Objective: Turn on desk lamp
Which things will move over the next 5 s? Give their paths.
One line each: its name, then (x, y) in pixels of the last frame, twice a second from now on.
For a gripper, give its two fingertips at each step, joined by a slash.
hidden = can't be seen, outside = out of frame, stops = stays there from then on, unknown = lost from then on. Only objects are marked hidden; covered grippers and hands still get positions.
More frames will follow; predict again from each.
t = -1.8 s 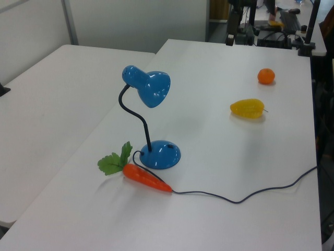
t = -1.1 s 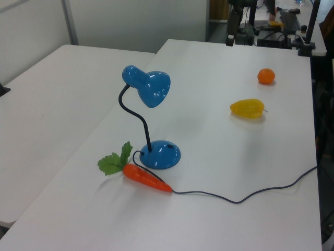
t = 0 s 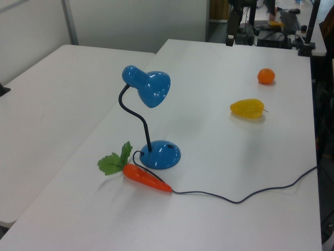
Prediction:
gripper: (233, 38)/(229, 46) (231, 43)/(229, 47) (228, 47)/(228, 48) (228, 50)/(228, 50) (226, 63)/(226, 63) (211, 79)/(210, 79) (198, 94)/(198, 94) (188, 111)/(188, 111) (180, 124)/(180, 124) (174, 132)/(174, 132) (171, 138)/(171, 138)

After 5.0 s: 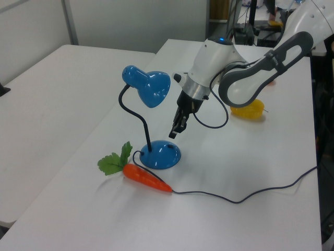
gripper: (171, 137)/(171, 138) (170, 143)/(170, 143) (170, 144)/(170, 145) (170, 145)/(170, 145) (168, 145)/(168, 145) (168, 145)/(168, 145) (168, 145)/(168, 145) (168, 145)/(168, 145) (168, 144)/(168, 144) (181, 134)/(181, 134) (200, 115)/(202, 124)

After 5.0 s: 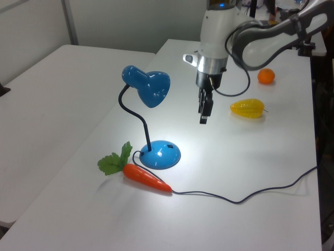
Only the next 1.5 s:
gripper: (201, 113)/(203, 123) (226, 80)/(227, 91) (240, 52)/(238, 61) (238, 42)/(233, 51)

